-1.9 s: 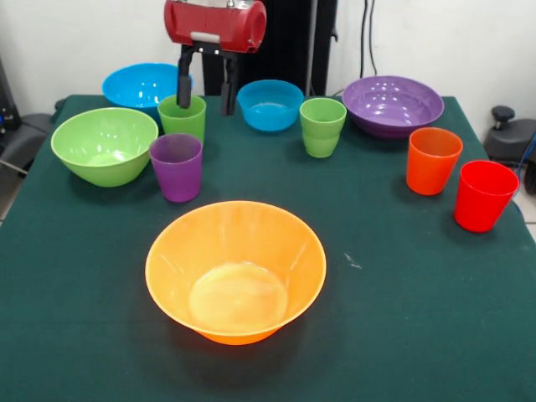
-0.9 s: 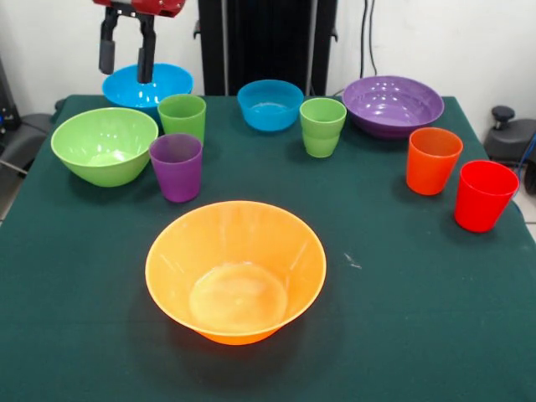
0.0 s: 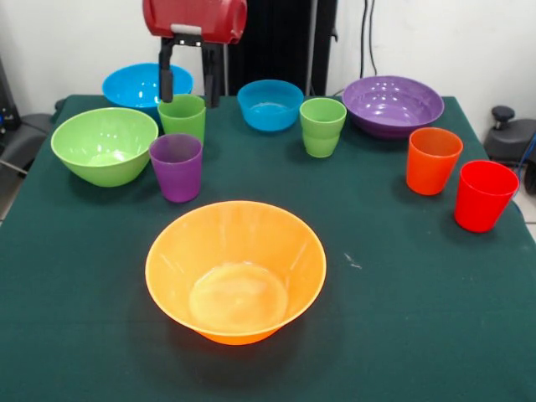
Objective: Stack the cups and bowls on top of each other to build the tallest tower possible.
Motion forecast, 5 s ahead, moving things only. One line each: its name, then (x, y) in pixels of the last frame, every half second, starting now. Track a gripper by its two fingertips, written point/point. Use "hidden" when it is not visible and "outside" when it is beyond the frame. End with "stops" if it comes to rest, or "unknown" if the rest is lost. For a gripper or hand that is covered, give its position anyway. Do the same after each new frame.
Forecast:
gripper: (208, 107)/(176, 102) (222, 104)/(190, 101) (249, 103)/(218, 99) (235, 105)/(205, 101) (192, 100)/(166, 94) (222, 116)/(196, 111) (254, 135)/(228, 131) (240, 134)/(215, 129) (223, 132)/(199, 127) stops

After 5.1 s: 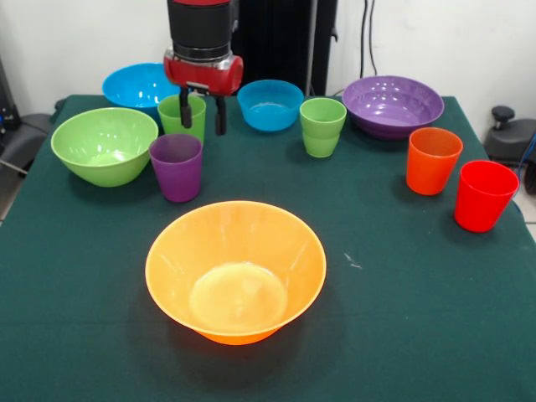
purple plastic cup: (177, 167) (177, 167) (177, 167) (175, 167) (171, 166) (168, 164) (169, 163) (182, 161) (196, 163) stops
gripper: (220, 133)/(195, 128) (217, 134)/(193, 128) (201, 135)/(177, 129) (190, 145)/(167, 138) (174, 151)/(151, 143) (168, 154)/(144, 146) (163, 161)/(139, 152) (175, 163)/(151, 155) (189, 166)/(164, 158) (198, 167)/(173, 160) (198, 168)/(172, 161)

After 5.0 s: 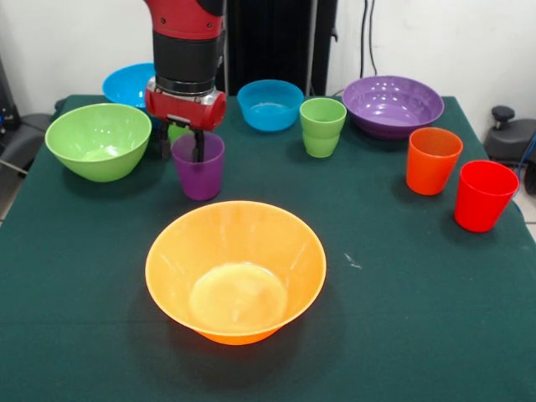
purple plastic cup: (198, 164) (203, 173) (199, 172) (200, 164) (207, 142) (216, 134) (225, 139) (201, 143) (168, 160) (158, 186) (167, 199)
gripper: (194, 168)/(175, 163) (180, 167)/(180, 167) (177, 167)/(177, 167) (179, 153)/(179, 153) (186, 127)/(186, 127) (197, 125)/(197, 125) (199, 129)/(199, 129) (164, 123)/(164, 123) (131, 142)/(131, 142) (137, 174)/(137, 174) (144, 178)/(144, 178)

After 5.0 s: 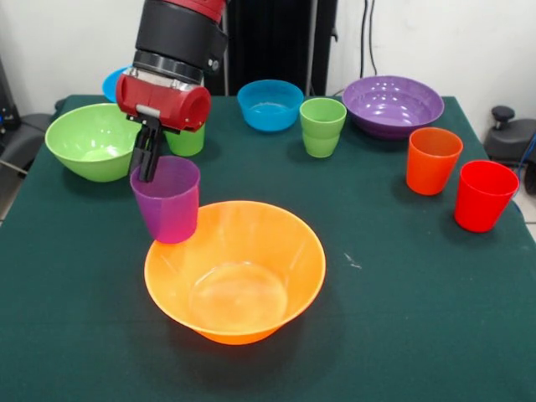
purple plastic cup: (167, 199) (174, 199) (174, 199) (172, 198) (179, 190) (187, 192) (189, 217) (200, 233) (213, 243) (211, 247) (206, 251)
gripper: (143, 179)/(143, 179) (149, 179)/(149, 179) (148, 179)/(148, 179) (146, 176)/(146, 176) (152, 167)/(152, 167) (157, 166)/(157, 166) (157, 190)/(157, 190) (176, 218)/(176, 218) (187, 222)/(187, 222) (183, 227)/(183, 227) (179, 231)/(179, 231)

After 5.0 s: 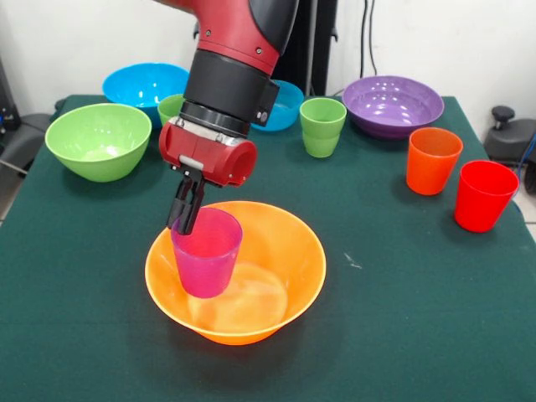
purple plastic cup: (206, 251) (208, 254) (221, 254) (204, 265) (222, 272) (218, 270) (223, 269) stops
gripper: (179, 231)/(179, 231) (181, 233)/(181, 233) (193, 233)/(193, 233) (205, 239)/(180, 224) (178, 232)/(154, 217) (141, 186)/(116, 172) (115, 150)/(93, 137) (146, 162)/(124, 149) (153, 163)/(131, 151) (116, 139)/(96, 129) (133, 141)/(112, 132)

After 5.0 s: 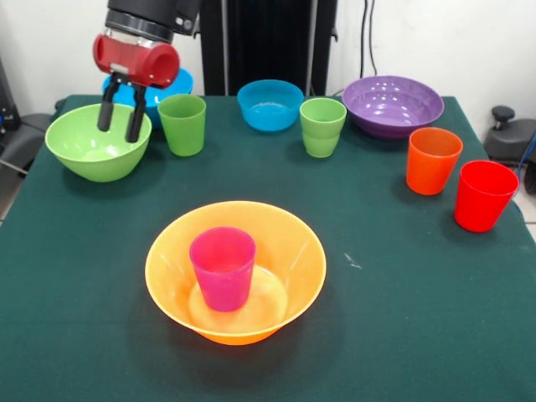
gripper: (134, 141)/(114, 132) (152, 150)/(131, 142) (144, 152)/(126, 144) (146, 149)/(129, 141) (168, 154)/(149, 147) (173, 155)/(154, 148) (142, 135)/(124, 128) (118, 118)/(103, 111) (131, 121)/(115, 114) (153, 131)/(135, 124) (161, 135)/(143, 128)

